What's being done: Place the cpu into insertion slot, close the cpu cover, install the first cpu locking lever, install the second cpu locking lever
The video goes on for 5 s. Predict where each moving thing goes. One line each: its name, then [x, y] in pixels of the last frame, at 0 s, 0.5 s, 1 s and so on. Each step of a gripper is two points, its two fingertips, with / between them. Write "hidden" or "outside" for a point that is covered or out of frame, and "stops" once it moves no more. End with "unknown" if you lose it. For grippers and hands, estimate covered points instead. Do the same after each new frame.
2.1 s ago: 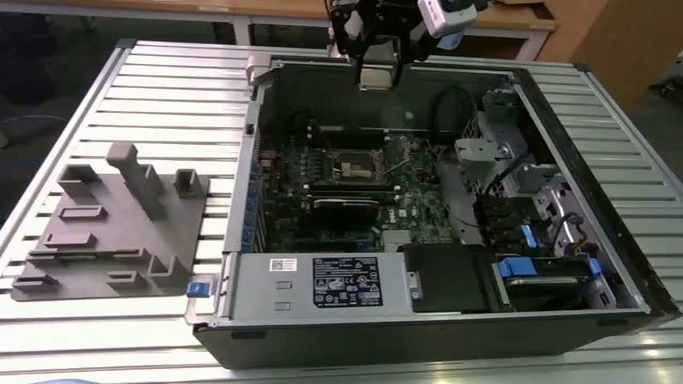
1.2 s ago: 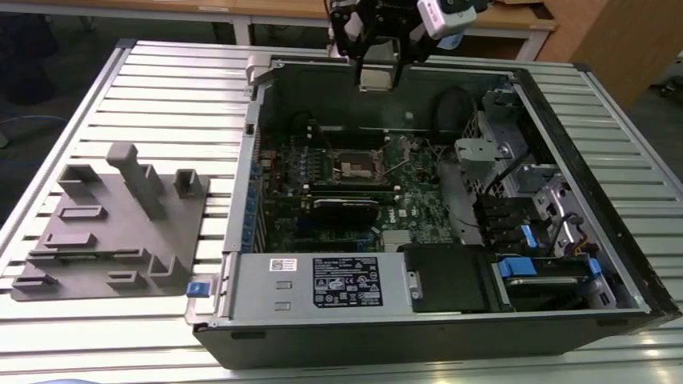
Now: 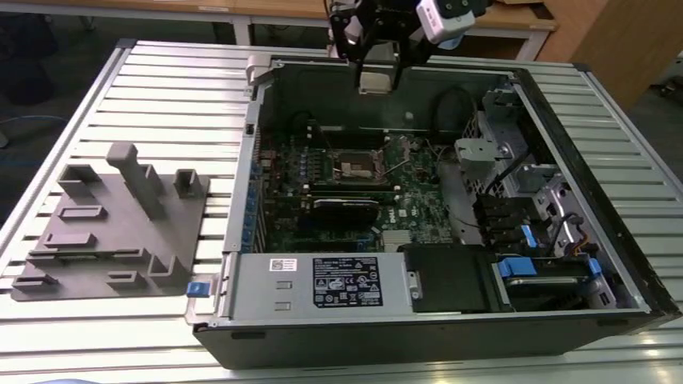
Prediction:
silver square CPU: [375, 83] [375, 86] [375, 87] [374, 88] [374, 91] [373, 95] [372, 97] [372, 100] stops
gripper: [389, 98]/[359, 97] [389, 102]/[359, 101] [389, 102]/[359, 101] [389, 102]/[359, 101] [388, 105]/[358, 104] [387, 110]/[358, 109] [387, 110]/[358, 109] [386, 112]/[357, 112] stops

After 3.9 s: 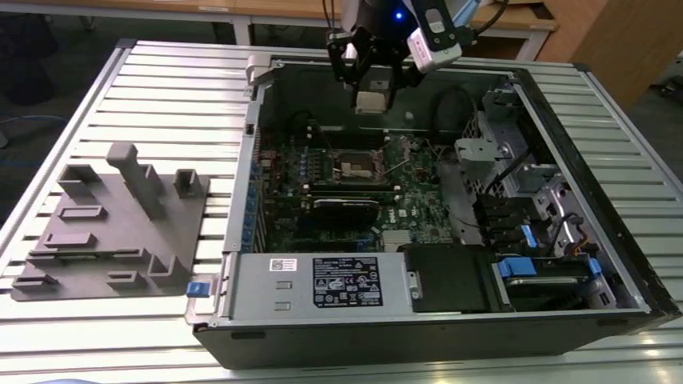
silver square CPU: [371, 102] [371, 103] [371, 104] [371, 105] [370, 106] [370, 108] [370, 110] [369, 112] stops

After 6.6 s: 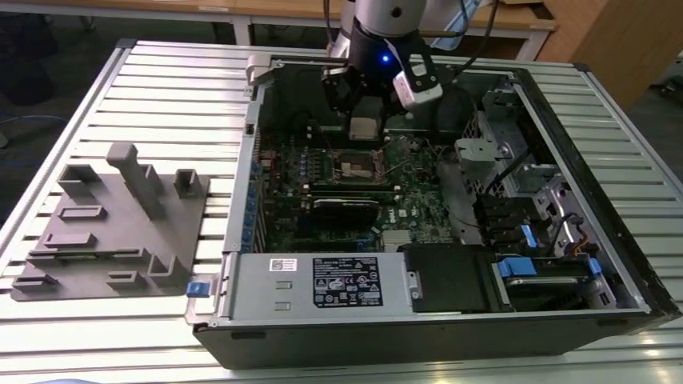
silver square CPU: [364, 128] [362, 131] [362, 132] [362, 132] [361, 134] [361, 137] [360, 139] stops
gripper: [378, 139]/[350, 139] [377, 141]/[349, 140] [376, 140]/[349, 140] [377, 140]/[350, 140] [376, 142]/[349, 142] [375, 146]/[348, 146] [374, 149]/[348, 149] stops

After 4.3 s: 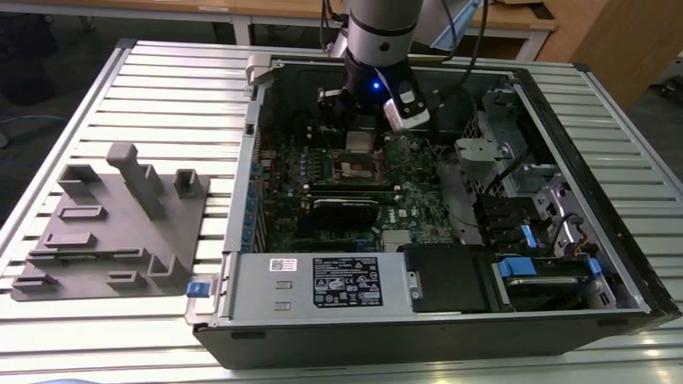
gripper: [374, 151]/[348, 150] [375, 152]/[349, 150] [376, 153]/[350, 150] [377, 155]/[351, 149] [377, 156]/[352, 149] [378, 157]/[354, 149] [379, 159]/[355, 148] [379, 160]/[357, 148] stops

